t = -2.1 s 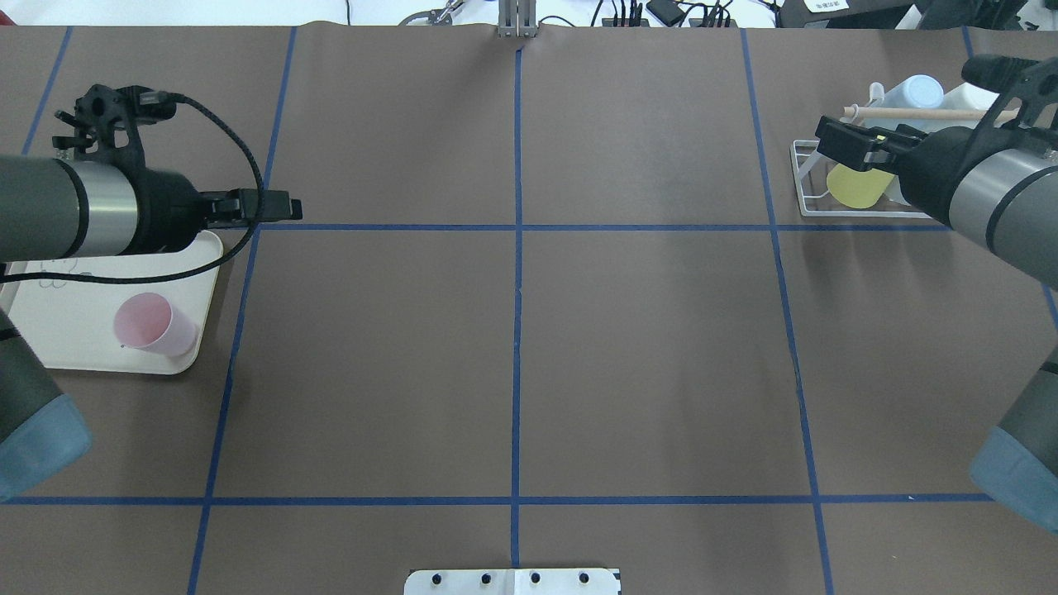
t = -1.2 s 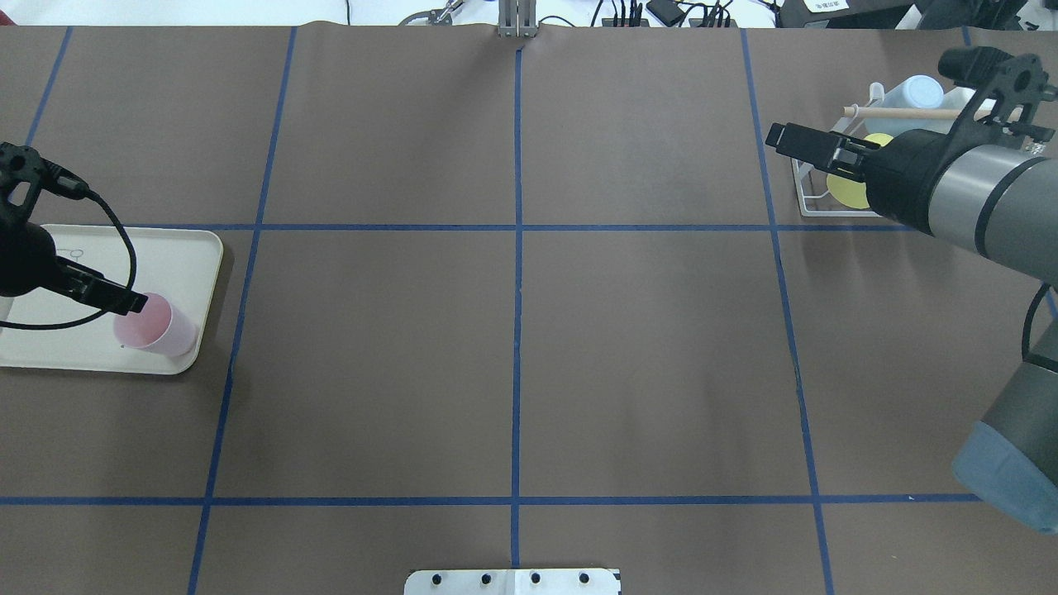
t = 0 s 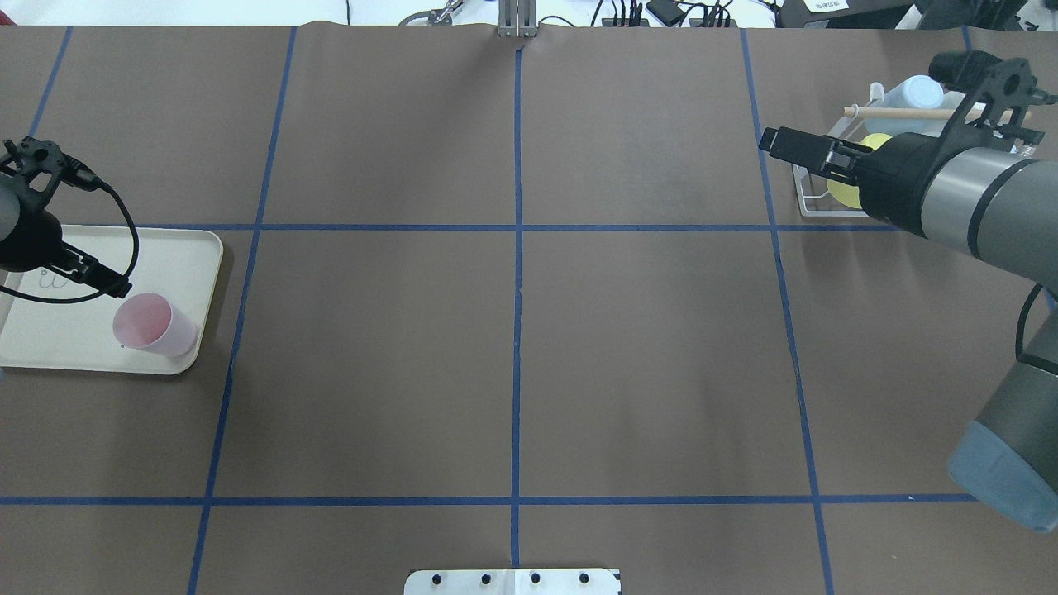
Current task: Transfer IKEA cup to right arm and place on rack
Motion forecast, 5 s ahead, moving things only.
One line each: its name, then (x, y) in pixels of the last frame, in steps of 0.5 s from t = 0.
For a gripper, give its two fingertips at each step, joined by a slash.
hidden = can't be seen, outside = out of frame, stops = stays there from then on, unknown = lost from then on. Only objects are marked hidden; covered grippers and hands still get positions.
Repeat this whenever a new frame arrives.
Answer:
pink cup: (154, 326) (154, 326) (154, 326) (153, 325) (143, 313) (133, 301) (127, 276) (148, 156) (194, 71) (281, 48) (369, 25)
robot's left gripper: (71, 262)/(126, 291) (87, 279)/(140, 308) (93, 287)/(144, 316) (106, 297)/(149, 322) (126, 310)/(139, 318) (135, 316)/(137, 317) (94, 267)/(96, 268) (82, 149)/(85, 149) (154, 63)/(157, 62) (210, 13)/(212, 11) (343, 38)/(344, 35)
robot's right gripper: (766, 139)/(826, 157) (766, 140)/(826, 158) (765, 142)/(825, 160) (763, 145)/(823, 162) (760, 144)/(820, 161) (757, 143)/(818, 159) (754, 140)/(814, 157) (744, 132)/(804, 151) (732, 120)/(790, 144) (712, 99)/(766, 130) (690, 76)/(739, 118)

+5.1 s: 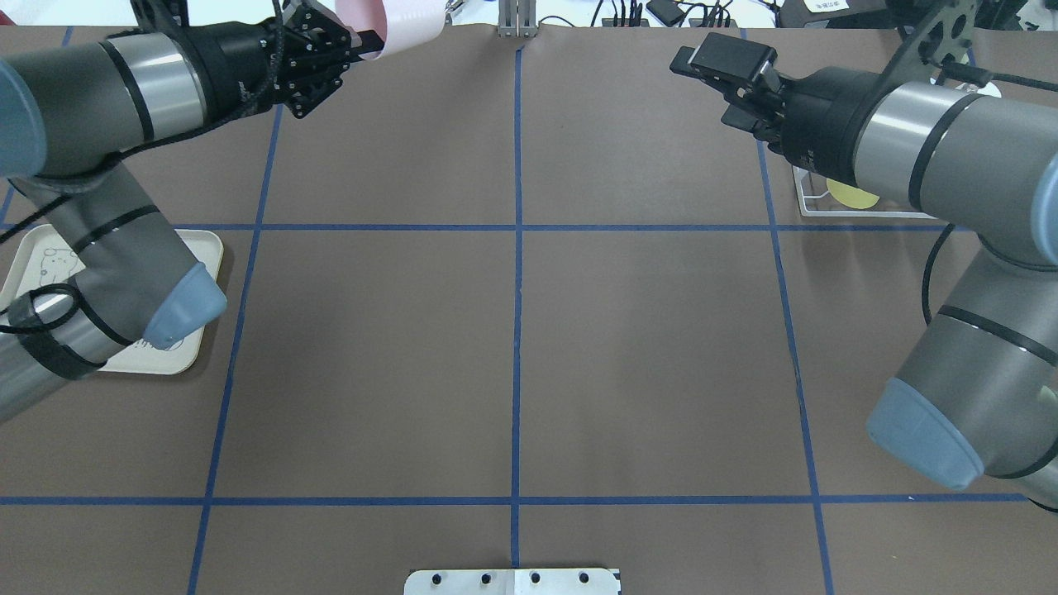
pink cup: (393, 18) (413, 6) (443, 7) (479, 22) (508, 40) (536, 61) (558, 88) (573, 104) (579, 109) stops
robot's left gripper: (375, 42)/(375, 40) (417, 24)/(417, 20) (438, 32)/(437, 28) (479, 48)/(478, 44) (513, 83)/(512, 79) (540, 100)/(539, 97) (558, 129)/(557, 126) (576, 145)/(575, 141) (582, 150)/(582, 147) stops
robot's right gripper: (680, 64)/(727, 112) (662, 21)/(686, 88) (602, 47)/(612, 115) (578, 66)/(579, 133) (586, 57)/(583, 126) (592, 52)/(589, 121) stops

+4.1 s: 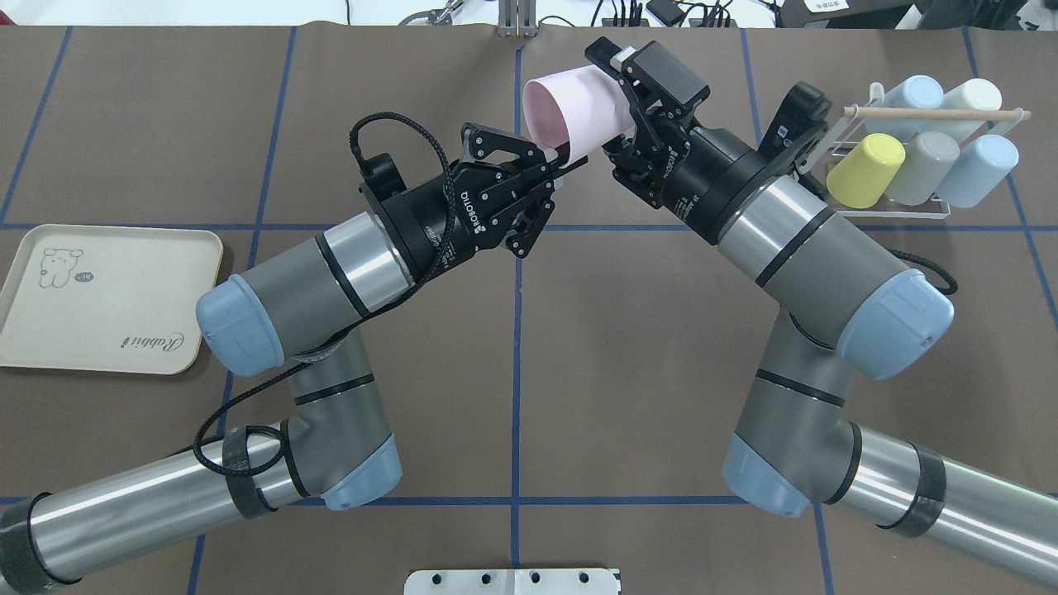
pink cup: (580, 111) (583, 113) (584, 114) (584, 114) (587, 109) (618, 74) (661, 45) (716, 33) (769, 27) (815, 20) (852, 18)
robot's left gripper: (583, 150)/(582, 147) (586, 152)/(585, 149) (588, 154)/(588, 151) (590, 154)/(589, 151) (596, 168)/(586, 129) (587, 193)/(568, 111) (576, 186)/(565, 111) (528, 164)/(530, 102) (503, 124)/(532, 69) (482, 108)/(523, 61) (480, 108)/(522, 61)
robot's right gripper: (593, 49)/(590, 118) (595, 47)/(591, 116) (595, 48)/(591, 117) (594, 48)/(590, 116) (591, 48)/(586, 101) (622, 11)/(615, 66) outside/(672, 27) outside/(753, 7) outside outside outside

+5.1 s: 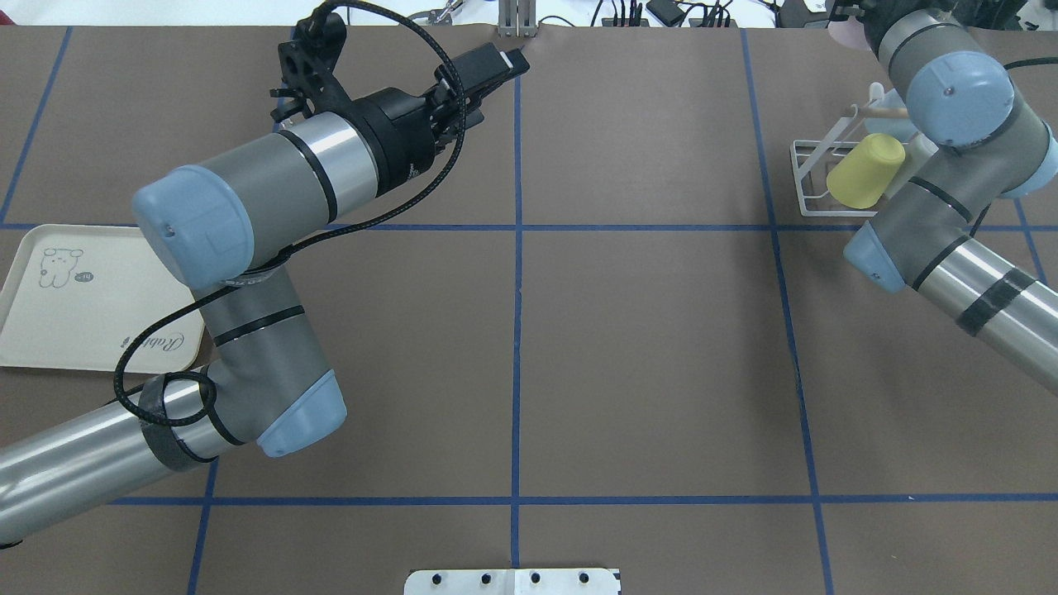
pink cup: (858, 21) (880, 34) (890, 49) (892, 68) (887, 76) (882, 81) (869, 95) (856, 109) stops
robot's left gripper: (481, 108)/(522, 61) (481, 109)/(522, 63) (481, 113)/(523, 67) (482, 118)/(523, 73) (482, 122)/(524, 77) (482, 122)/(524, 78) (482, 122)/(524, 78) (478, 119)/(520, 76) (415, 90)/(471, 59) (261, 56)/(330, 64) (58, 13)/(123, 53)
robot's right gripper: outside (875, 4)/(925, 3) (869, 24)/(918, 24) (872, 44)/(921, 43) (867, 54)/(916, 52) (861, 60)/(910, 58) (850, 65)/(916, 63) (846, 49)/(912, 46) (909, 14)/(981, 11) (1003, 63)/outside outside

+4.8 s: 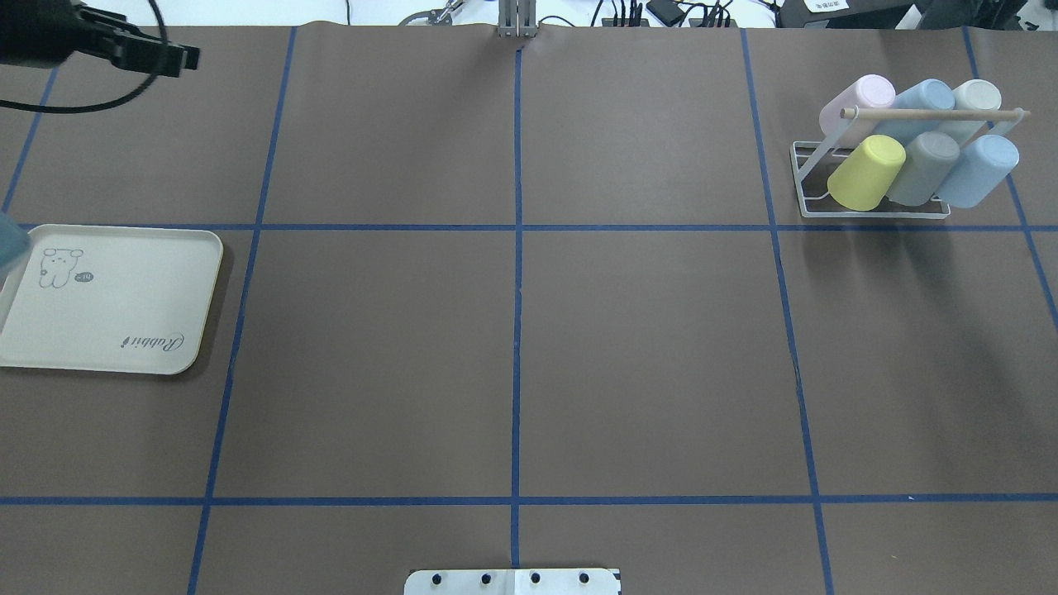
robot's left gripper: (121, 25)/(188, 57) outside outside outside outside outside outside outside outside stops

